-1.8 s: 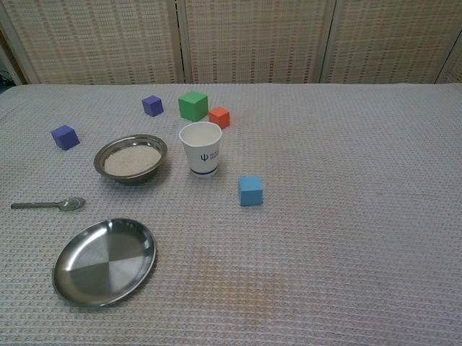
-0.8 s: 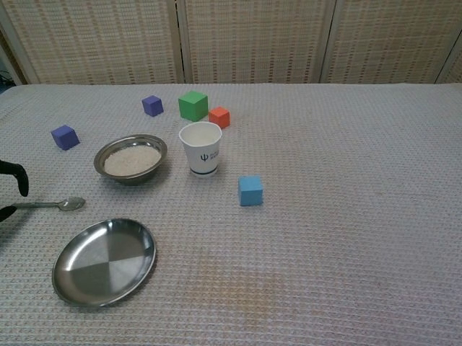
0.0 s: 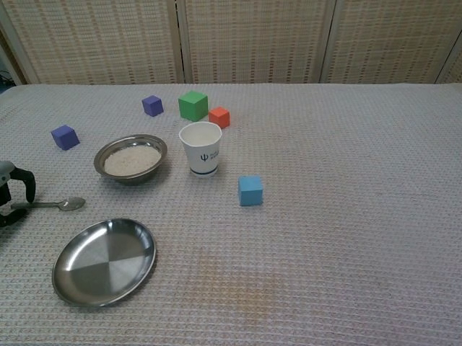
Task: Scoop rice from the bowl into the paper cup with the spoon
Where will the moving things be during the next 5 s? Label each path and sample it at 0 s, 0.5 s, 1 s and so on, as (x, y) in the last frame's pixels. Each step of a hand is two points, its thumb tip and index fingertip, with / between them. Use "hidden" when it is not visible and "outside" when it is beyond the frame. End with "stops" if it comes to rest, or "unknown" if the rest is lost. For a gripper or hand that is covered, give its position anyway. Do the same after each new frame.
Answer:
clear plastic spoon: (52, 205) (52, 205) (51, 204) (43, 199) (53, 171) (75, 148) (95, 141) (102, 144) (107, 152) (113, 155) (111, 149)
robot hand: (25, 210)/(30, 201) (29, 210)/(32, 203) (27, 209)/(30, 202) (21, 204)/(23, 196) (30, 176)/(32, 168) (49, 147)/(52, 139) (69, 135)/(72, 128) (81, 136)/(85, 129) (86, 143)/(91, 137) (88, 147)/(93, 140) (82, 144)/(86, 137)

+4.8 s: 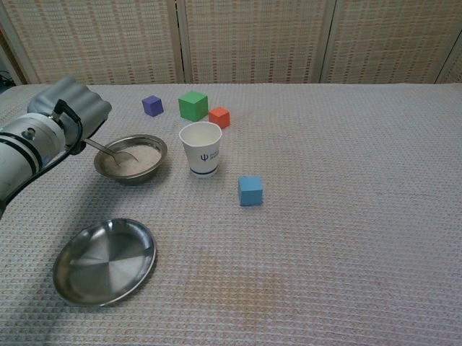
clear plastic spoon: (112, 153) (110, 144) (119, 134) (152, 122) (180, 119) (181, 124) (183, 122) (188, 116) (186, 107) (165, 130) (127, 202)
robot hand: (84, 145)/(88, 138) (81, 144)/(83, 137) (89, 138)/(91, 132) (121, 125)/(123, 119) (148, 119)/(150, 113) (152, 118)/(156, 110) (158, 112)/(162, 104) (163, 104)/(169, 96) (157, 95)/(163, 87) (132, 120)/(137, 111) (97, 196)/(102, 188)

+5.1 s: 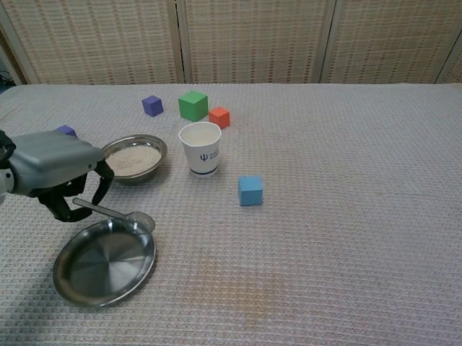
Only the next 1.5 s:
clear plastic spoon: (119, 216) (115, 239) stops
robot hand: (90, 211)/(95, 203) (79, 234)/(101, 215) (75, 209)/(114, 166) outside

